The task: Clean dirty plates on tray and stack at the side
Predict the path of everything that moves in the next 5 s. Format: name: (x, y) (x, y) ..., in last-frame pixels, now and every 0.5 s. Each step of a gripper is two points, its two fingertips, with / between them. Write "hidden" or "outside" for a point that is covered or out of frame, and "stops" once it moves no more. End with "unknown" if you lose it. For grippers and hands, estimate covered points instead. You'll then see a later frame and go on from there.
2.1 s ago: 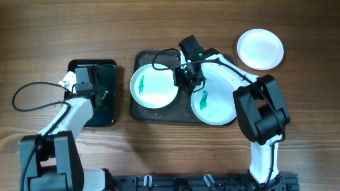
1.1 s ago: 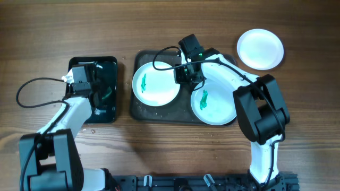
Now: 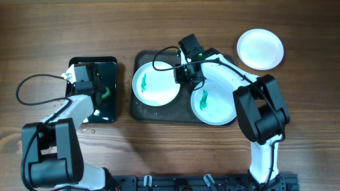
white plate: (156, 84) (157, 82) (153, 87) (156, 88) (157, 88) (155, 88) (154, 88) (153, 89) (153, 89) (160, 78) (171, 55)
green and yellow sponge: (100, 87) (97, 78) (143, 82) (152, 82) (152, 83) (151, 84) (150, 86) (148, 88) (137, 86) (117, 89) (95, 94)
robot's left gripper: (93, 85)/(93, 85) (89, 76)/(89, 76) (145, 79)/(145, 78) (152, 80)/(152, 80) (152, 80)/(152, 80) (152, 80)/(152, 80) (135, 84)/(135, 84) (147, 85)/(147, 85) (130, 83)/(130, 83) (104, 89)/(104, 89) (87, 92)/(87, 92)
robot's right gripper: (177, 80)/(178, 80) (177, 79)/(178, 79) (170, 82)/(171, 81) (178, 80)/(179, 80) (173, 83)/(179, 82) (175, 84)/(175, 84) (173, 84)/(173, 84) (173, 84)/(173, 84) (173, 84)/(173, 84) (184, 65)/(184, 65) (182, 45)/(183, 45)

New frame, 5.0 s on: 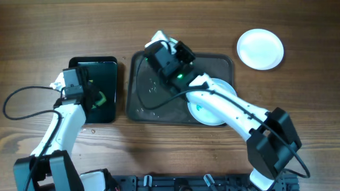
white plate: (171, 55) (166, 48) (198, 39) (250, 29) (259, 43) (259, 47) (259, 47) (260, 49) (261, 51) stops
robot's right gripper: (182, 45)/(183, 45) (165, 30)/(165, 30) (167, 41)/(167, 41) (272, 33)/(272, 33) (278, 49)/(284, 58) (261, 52)/(274, 60) (255, 54)/(255, 54) (259, 69)/(259, 69) (239, 72)/(261, 83) (219, 97)/(237, 102) (232, 105)/(232, 105)

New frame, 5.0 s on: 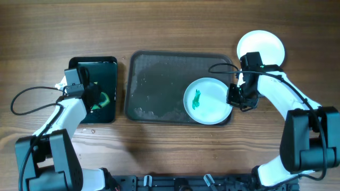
white plate: (208, 101) (195, 78) (167, 82) (161, 82) (156, 87) stops
green and yellow sponge: (98, 95) (101, 93) (102, 92) (95, 78) (137, 73) (156, 84) (156, 80) (148, 79) (129, 83) (111, 87) (102, 91)
robot's left gripper: (92, 94)/(92, 94) (93, 93)/(93, 93) (97, 90)/(97, 90) (90, 76)/(90, 76) (133, 69)/(133, 69) (156, 81)/(156, 81) (137, 82)/(137, 82) (155, 80)/(155, 80) (134, 79)/(134, 79) (114, 76)/(114, 76) (95, 89)/(97, 87)
robot's right gripper: (232, 105)/(232, 105) (223, 83)/(223, 83) (183, 82)/(183, 82) (184, 80)/(184, 80) (178, 83)/(178, 83) stops

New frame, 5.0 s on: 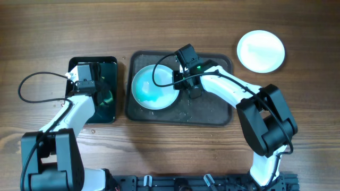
white plate: (156, 87) (161, 81) (169, 65) (172, 56) (172, 59) (235, 31) (261, 49) stops
robot's left gripper: (95, 89)/(97, 87) (78, 84)/(96, 66) stops
robot's right gripper: (178, 83)/(178, 83) (179, 76)/(179, 76) (180, 52)/(180, 52) (175, 33)/(175, 33) (176, 46)/(176, 46) (259, 29)/(259, 29) (289, 51)/(289, 52) (278, 54)/(295, 72) (242, 71)/(265, 82) (241, 74)/(265, 83) (231, 87)/(256, 79)

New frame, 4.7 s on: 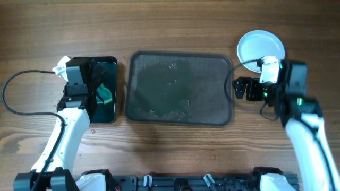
robot's left gripper: (78, 84)/(96, 65) (78, 84)/(96, 65) (78, 84)/(96, 65) (78, 84)/(96, 65) (78, 84)/(96, 65) (78, 84)/(96, 65) (79, 95)/(98, 77) (89, 100)/(114, 95) (90, 104)/(115, 101) (91, 102)/(119, 102) (90, 101)/(118, 102)
robot's right gripper: (234, 83)/(258, 83) (232, 97)/(259, 85) (235, 101)/(264, 91) (239, 100)/(269, 94) (242, 99)/(272, 96) stops

